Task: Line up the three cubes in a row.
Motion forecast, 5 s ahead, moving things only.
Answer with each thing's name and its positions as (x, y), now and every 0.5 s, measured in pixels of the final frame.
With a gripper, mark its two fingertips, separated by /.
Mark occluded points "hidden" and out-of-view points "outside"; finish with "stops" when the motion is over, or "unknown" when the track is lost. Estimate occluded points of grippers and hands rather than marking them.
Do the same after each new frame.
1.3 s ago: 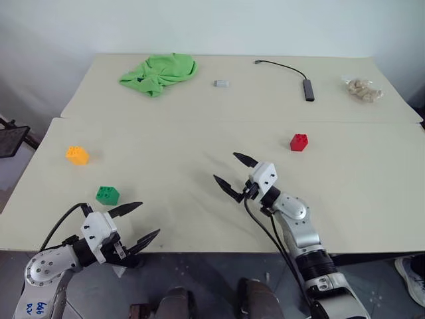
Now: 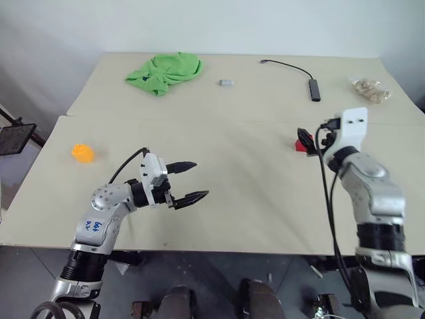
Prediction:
red toy brick: (304, 143) (299, 141) (263, 170) (241, 189) (242, 190) (244, 190) (246, 191) (244, 190) stops
green toy brick: hidden (109, 195) (107, 196) (106, 196) (108, 195) (109, 194) (121, 193) (191, 189) (208, 188) stops
yellow toy brick: (83, 153) (78, 155) (76, 156) (76, 156) (78, 156) (80, 154) (83, 152) (78, 154) (80, 153) (74, 157) (76, 155)
left gripper: (197, 164)/(209, 191) (192, 174)/(205, 200) (182, 182)/(196, 207) (160, 180)/(177, 203) (27, 220)/(66, 218) (67, 207)/(94, 204) (111, 193)/(127, 196) (188, 181)/(192, 194) (206, 179)/(207, 196) (159, 170)/(169, 195) (102, 160)/(124, 174)
right gripper: (327, 133)/(298, 128) (311, 133)/(290, 135) (265, 162)/(255, 174) (232, 179)/(232, 202) (236, 163)/(239, 202) (234, 170)/(237, 209) (234, 176)/(236, 215) (277, 184)/(273, 217) (286, 189)/(278, 223) (265, 171)/(258, 207) (251, 161)/(245, 198)

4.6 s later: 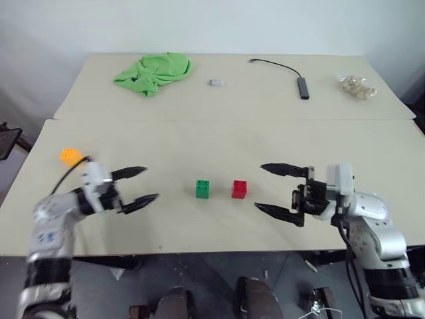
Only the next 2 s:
yellow toy brick: (72, 158) (77, 155) (77, 154) (83, 158) (156, 190)
left gripper: (147, 168)/(159, 195) (91, 159)/(115, 169) (52, 149)/(84, 146) (73, 157)/(95, 154) (158, 181)/(165, 197)
right gripper: (260, 166)/(254, 203) (249, 160)/(243, 197) (235, 158)/(231, 195) (236, 163)/(232, 200) (264, 173)/(260, 209)

